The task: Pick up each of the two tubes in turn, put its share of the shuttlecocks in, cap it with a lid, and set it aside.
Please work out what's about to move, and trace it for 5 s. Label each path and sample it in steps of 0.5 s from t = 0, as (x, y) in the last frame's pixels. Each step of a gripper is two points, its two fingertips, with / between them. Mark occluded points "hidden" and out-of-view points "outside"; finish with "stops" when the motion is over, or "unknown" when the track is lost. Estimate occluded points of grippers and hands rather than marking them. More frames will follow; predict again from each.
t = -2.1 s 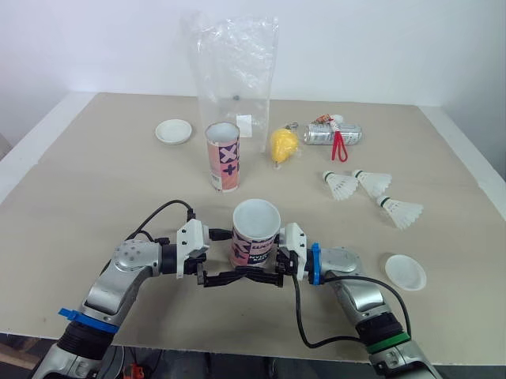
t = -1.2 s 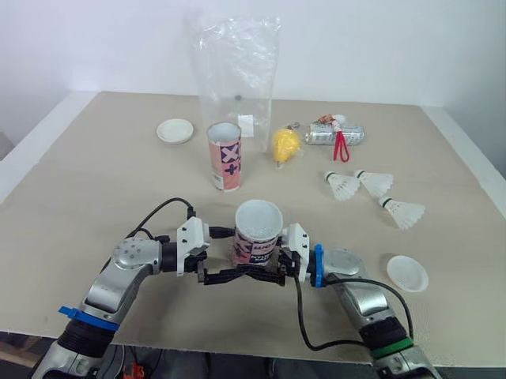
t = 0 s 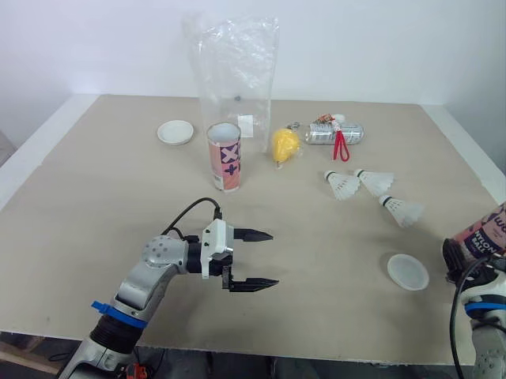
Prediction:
pink patterned tube: (225, 157) (225, 157) (225, 157) (225, 157) (225, 157) (225, 157) (225, 157) (225, 157) (226, 157) (228, 159) (254, 208)
left gripper: (274, 238)/(279, 282) (271, 237)/(278, 280) (271, 235)/(278, 278) (268, 229)/(277, 270) (245, 212)/(261, 243) (213, 196)/(238, 214) (214, 188)/(241, 200) (216, 179)/(244, 187) (216, 173)/(244, 179) (215, 174)/(238, 182) (244, 214)/(248, 238)
right gripper: (447, 239)/(475, 230) (450, 243)/(483, 234) (453, 264)/(497, 253) (415, 269)/(455, 257) (319, 245)/(338, 214) (294, 226)/(307, 197) (291, 224)/(307, 195) (288, 221)/(307, 193) (288, 220)/(307, 193) (295, 218)/(317, 193) (319, 208)/(351, 196)

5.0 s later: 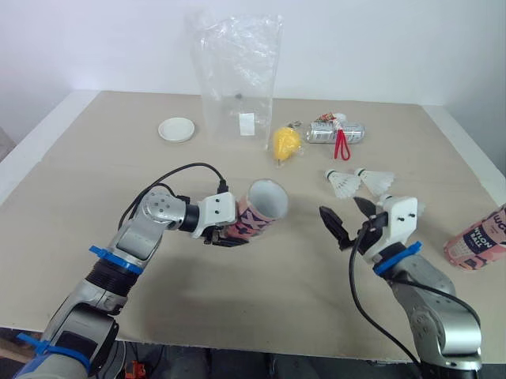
pink patterned tube: (256, 212) (263, 220) (265, 220) (266, 218) (266, 217) (269, 217) (270, 218) stops
white shuttlecock: (342, 185) (342, 185) (342, 185) (342, 180) (335, 147) (312, 175) hidden hidden hidden hidden hidden
white shuttlecock: (402, 211) (402, 211) (402, 211) (402, 211) (402, 211) hidden (402, 211) (402, 211) (402, 211) (402, 211) (396, 185)
left gripper: (246, 216)/(249, 242) (251, 229)/(251, 255) (253, 229)/(252, 255) (254, 227)/(254, 253) (255, 226)/(255, 251) (256, 226)/(256, 252) (257, 227)/(258, 253) stops
right gripper: (320, 207)/(353, 197) (319, 187)/(352, 182) (317, 182)/(351, 174) (330, 176)/(341, 173) (322, 156)/(329, 152) (303, 190)/(314, 178) (299, 210)/(303, 168) (354, 199)/(381, 171) (386, 210)/(422, 206) (379, 210)/(413, 209) (374, 188)/(400, 187)

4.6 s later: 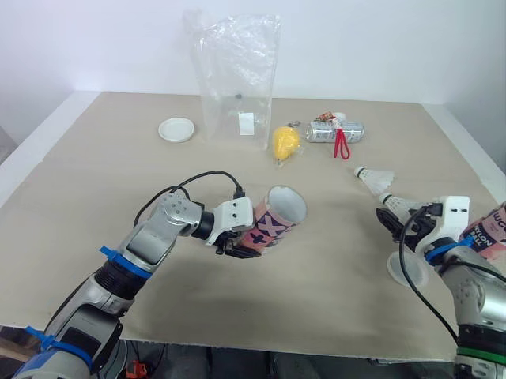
white shuttlecock: (402, 211) (395, 179) (387, 146) (358, 153) (313, 186) (286, 201) (280, 205) (279, 206) (279, 206) (278, 205) hidden
white shuttlecock: (374, 182) (374, 182) (374, 182) (374, 182) (374, 182) (374, 182) (374, 182) (374, 182) (374, 182) (372, 179) (357, 179)
right gripper: (376, 209)/(410, 208) (373, 183)/(397, 182) (370, 157)/(385, 156) (347, 168)/(358, 162) (312, 204)/(322, 190) (311, 194)/(322, 150) (336, 187)/(357, 160) (358, 183)/(388, 180) (349, 175)/(379, 175) (352, 174)/(371, 173) (346, 182)/(356, 177)

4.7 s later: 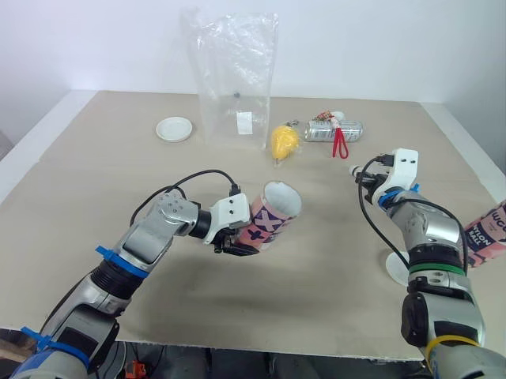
pink patterned tube: (269, 216) (271, 217) (272, 218) (274, 219) (275, 220) (280, 223) (284, 225) (284, 225) (284, 225) (284, 224) (282, 221)
white shuttlecock: (370, 177) (348, 181) (326, 184) (301, 195) (286, 210) (290, 214) (293, 216) hidden hidden (294, 212) (287, 210)
left gripper: (258, 226)/(259, 252) (259, 227)/(260, 253) (260, 228)/(261, 254) (260, 228)/(262, 254) (261, 229)/(262, 255) (265, 231)/(264, 257) (269, 232)/(268, 259) (269, 232)/(269, 259) (270, 233)/(270, 259) (270, 233)/(271, 259) (275, 230)/(280, 255)
right gripper: (357, 174)/(367, 173) (339, 186)/(349, 180) (321, 198)/(332, 187) (311, 212)/(316, 181) (314, 210)/(312, 173) (305, 205)/(304, 197) (282, 227)/(281, 222) (274, 233)/(273, 228) (280, 227)/(278, 222) (299, 209)/(297, 204) (332, 193)/(331, 189)

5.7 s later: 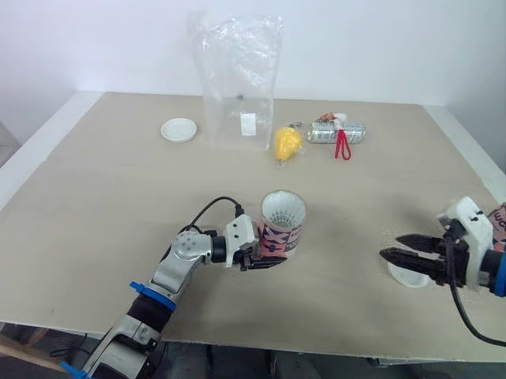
pink patterned tube: (281, 225) (282, 227) (282, 227) (281, 227) (282, 228) (287, 231) (290, 233) stops
white plastic lid: (408, 272) (408, 272) (408, 272) (405, 265) (391, 218) (318, 197) (304, 209) (300, 211) stops
left gripper: (279, 235)/(287, 258) (281, 236)/(289, 260) (281, 236)/(289, 261) (281, 237)/(289, 261) (281, 237)/(289, 261) (284, 241)/(291, 266) stops
right gripper: (379, 253)/(395, 238) (387, 291)/(406, 268) (378, 292)/(395, 267) (392, 280)/(396, 275) (385, 234)/(388, 229) (329, 222)/(326, 215) (317, 231)/(315, 225) (313, 232)/(310, 227) (315, 235)/(304, 221) (315, 237)/(293, 205) (292, 201)/(288, 191)

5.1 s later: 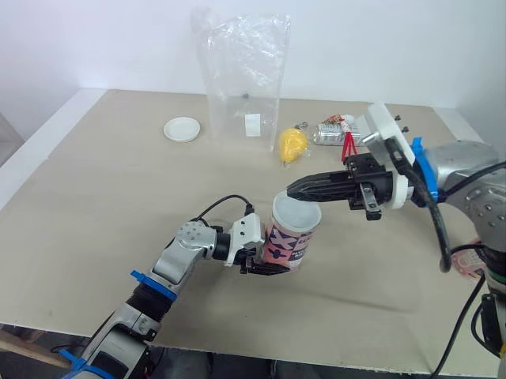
white plastic lid: (297, 212) (294, 212) (291, 212) (286, 210) (286, 213) (286, 215) (291, 222) stops
left gripper: (285, 244)/(290, 269) (284, 244)/(290, 269) (282, 244)/(287, 270) (279, 243)/(286, 268) (279, 244)/(286, 269) (279, 246)/(285, 271) (281, 251)/(287, 277) (284, 253)/(289, 279) (283, 251)/(288, 278) (280, 247)/(284, 279) (278, 244)/(279, 279)
right gripper: (287, 194)/(287, 189) (284, 216)/(284, 211) (281, 215)/(281, 210) (274, 210)/(274, 205) (273, 211)/(273, 206) (271, 212)/(271, 207) (279, 221)/(279, 216) (299, 228)/(299, 223) (333, 228)/(335, 222) (324, 250)/(328, 233) (314, 272)/(321, 244)

